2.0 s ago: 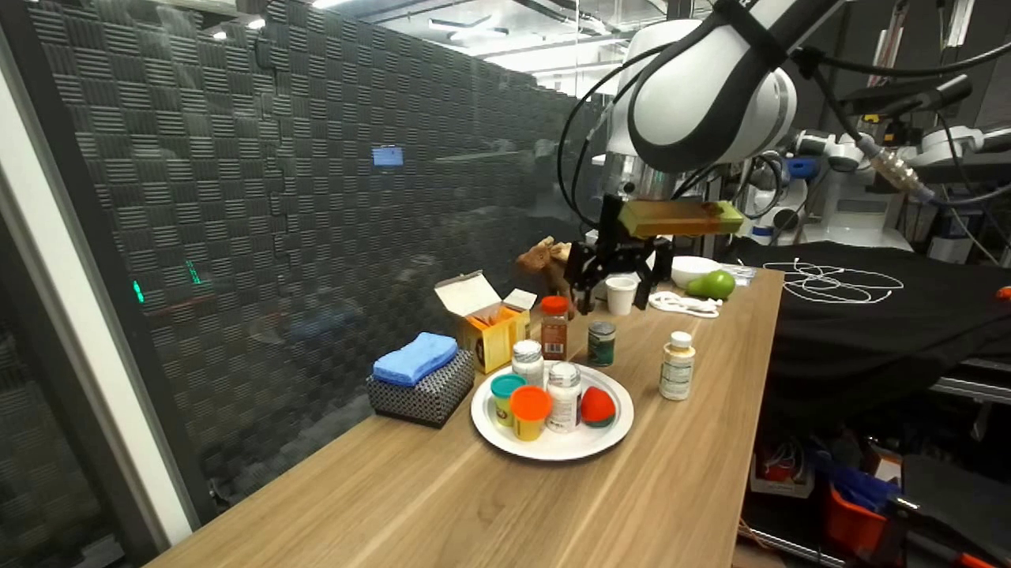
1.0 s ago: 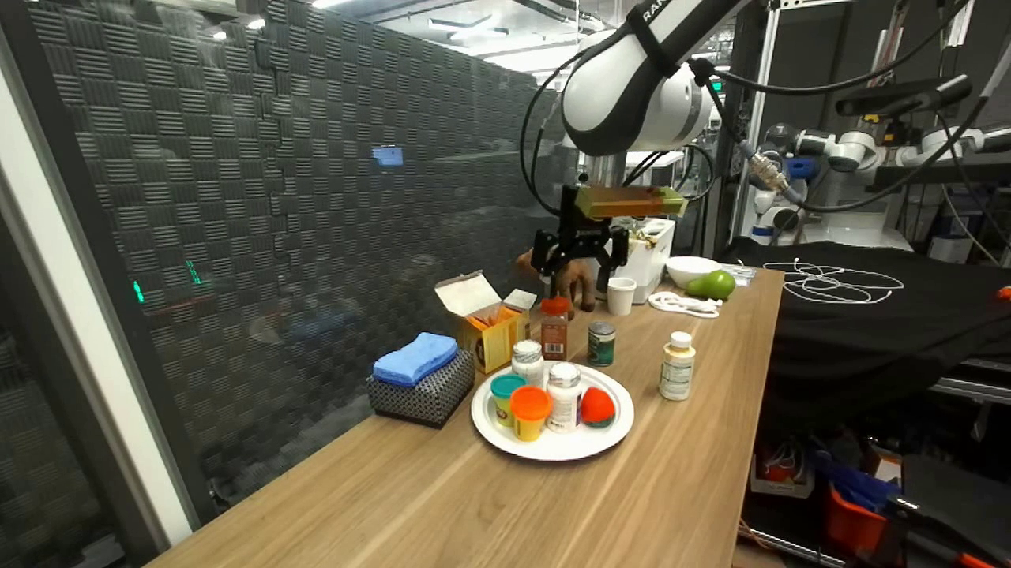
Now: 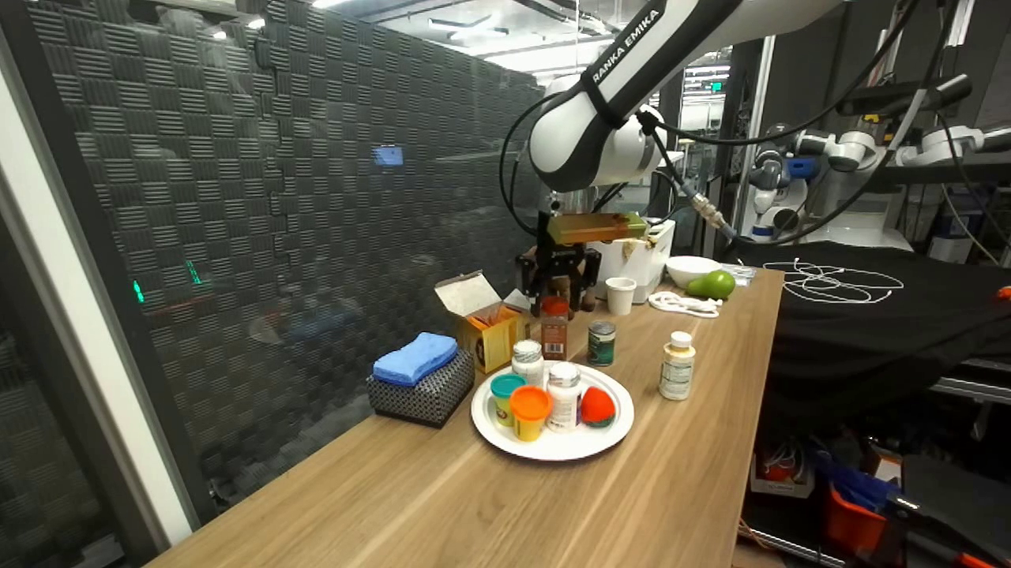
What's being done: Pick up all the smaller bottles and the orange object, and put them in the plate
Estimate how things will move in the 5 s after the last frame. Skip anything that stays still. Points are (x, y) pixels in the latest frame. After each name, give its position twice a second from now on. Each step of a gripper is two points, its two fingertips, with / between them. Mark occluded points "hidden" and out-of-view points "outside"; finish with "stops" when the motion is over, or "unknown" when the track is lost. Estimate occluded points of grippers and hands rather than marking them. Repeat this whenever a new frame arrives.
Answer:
spice jar with orange lid: (554, 328) (550, 321) (549, 319) (567, 342) (566, 359) (550, 366) (552, 372) stops
gripper: (575, 310)/(537, 316) (564, 306)/(540, 310) (564, 298)/(536, 304) (585, 326)/(556, 333) (583, 341)/(553, 348) (567, 351)/(536, 358) (568, 358)/(538, 366) (584, 338)/(530, 353) (662, 318)/(600, 327) (741, 324)/(674, 328) (737, 328)/(673, 329)

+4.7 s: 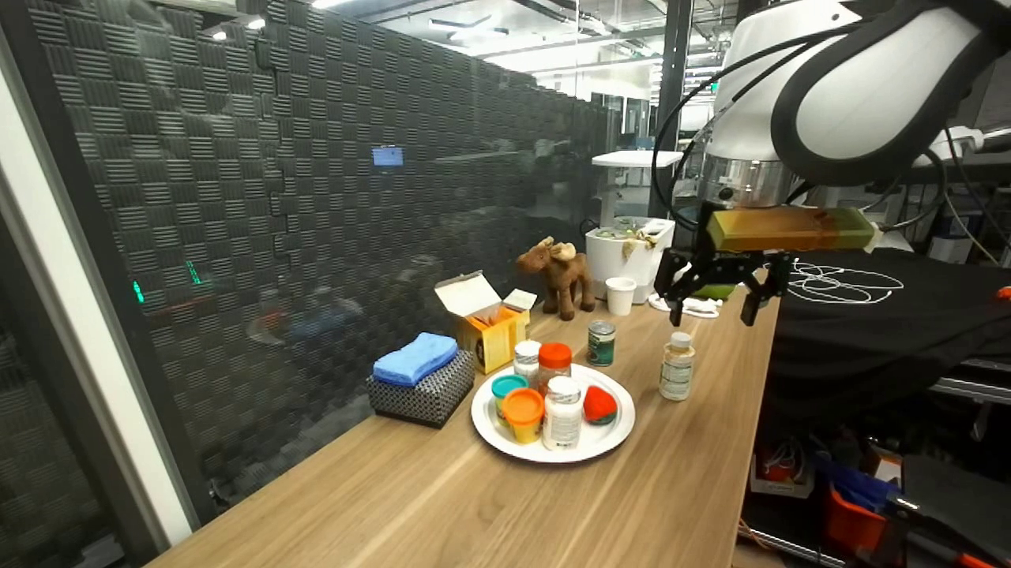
cream pill bottle with white cap: (676, 366) (676, 366) (676, 366) (676, 366) (668, 359) (643, 333) (603, 323) (574, 343) (566, 354) (559, 361) (558, 363)
gripper: (743, 322)/(677, 324) (733, 333)/(669, 333) (717, 330)/(660, 330) (695, 338)/(672, 338) (688, 337)/(668, 336) (658, 304)/(639, 304) (617, 294)/(599, 295) (584, 313)/(566, 314) (570, 318)/(551, 319) (568, 335)/(550, 337) (582, 323)/(540, 325)

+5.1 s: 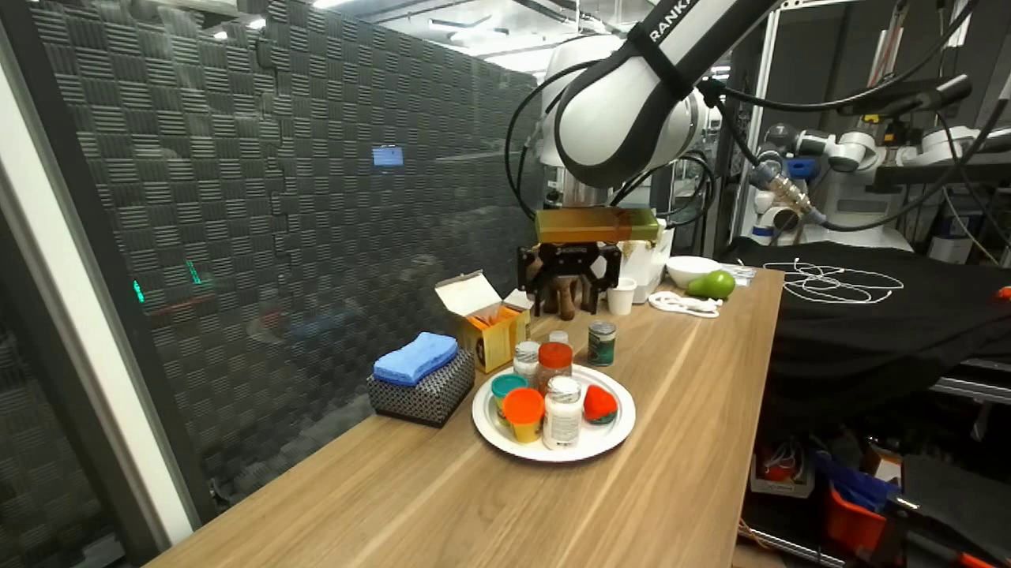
small green jar with grey lid: (600, 344) (600, 344) (600, 344) (600, 344) (600, 344) (597, 342) (591, 340) (587, 349) (584, 364) (584, 379) (584, 379)
gripper: (590, 312)/(540, 315) (632, 305)/(578, 306) (646, 322)/(592, 323) (639, 325)/(586, 324) (629, 327)/(577, 324) (614, 335)/(587, 333) (606, 324)/(579, 321) (601, 350)/(571, 349) (601, 354)/(570, 353) (621, 356)/(562, 352) (628, 354)/(567, 349)

